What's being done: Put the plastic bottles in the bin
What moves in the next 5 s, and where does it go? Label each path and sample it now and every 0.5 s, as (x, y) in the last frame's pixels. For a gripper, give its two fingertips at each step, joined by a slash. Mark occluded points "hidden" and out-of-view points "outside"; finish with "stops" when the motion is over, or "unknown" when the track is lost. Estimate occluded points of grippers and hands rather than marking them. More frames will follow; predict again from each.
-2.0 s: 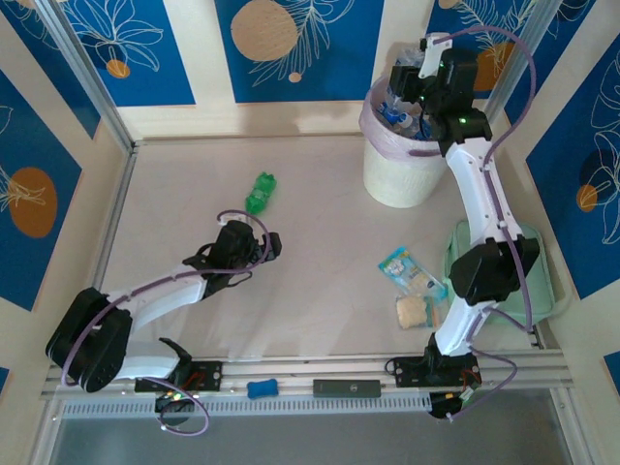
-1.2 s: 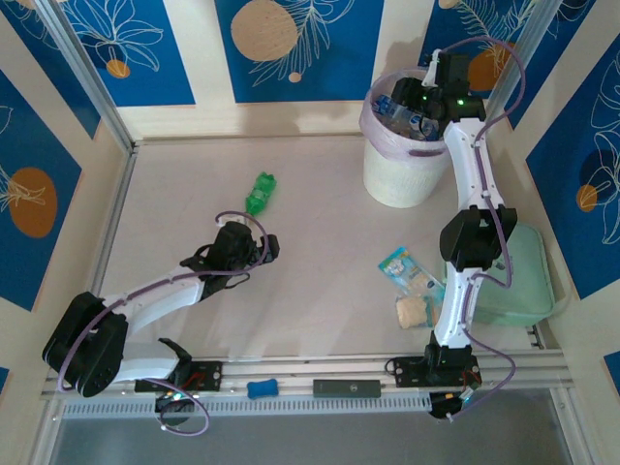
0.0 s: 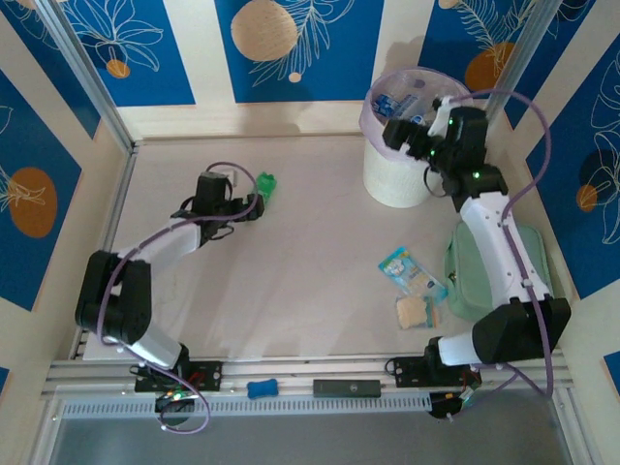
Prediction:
green plastic bottle: (260, 196) (260, 196) (260, 196) (262, 197) (280, 207) (293, 215) (301, 218) (303, 220) (339, 183) (411, 112) (438, 101)
robot's left gripper: (226, 205)/(256, 202) (240, 196)/(269, 198) (248, 202)/(270, 204) (253, 206)/(268, 207) (274, 211)/(287, 212) (289, 225)/(302, 227) (298, 229)/(309, 231) (294, 229)/(313, 233) (252, 231)/(282, 228) (250, 246)/(280, 241) (256, 246)/(285, 242)
robot's right gripper: (391, 127)/(423, 135) (357, 196)/(387, 201) (349, 207)/(376, 214) (346, 207)/(373, 216) (317, 203)/(341, 210) (298, 206)/(317, 212) (297, 206)/(310, 210) (298, 206)/(310, 210) (332, 175)/(347, 176) (409, 99)/(429, 99) (436, 80)/(458, 81)

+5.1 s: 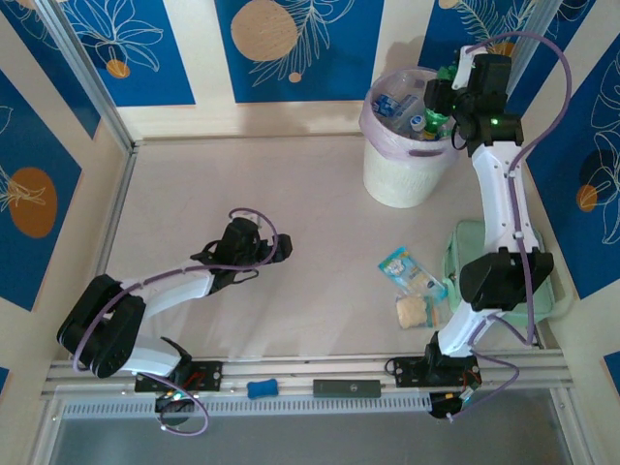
green plastic bottle: (441, 102) (445, 115) (449, 118) (449, 118) (449, 119) (449, 119) (450, 120) (453, 120) stops
robot's left gripper: (256, 246)/(285, 242) (256, 246)/(285, 242) (250, 242)/(280, 237) (226, 229)/(257, 220) (205, 225)/(235, 212) (196, 230)/(226, 216) (190, 235)/(221, 221) (181, 238)/(212, 223) (166, 230)/(201, 219) (169, 226)/(204, 222) (177, 224)/(211, 223)
robot's right gripper: (436, 88)/(458, 89) (439, 103)/(458, 106) (435, 92)/(468, 101) (422, 137)/(460, 143) (397, 201)/(432, 206) (433, 113)/(469, 124) (426, 88)/(458, 98) (428, 88)/(461, 98) (405, 170)/(439, 175) (382, 225)/(415, 221) (382, 221)/(414, 215)

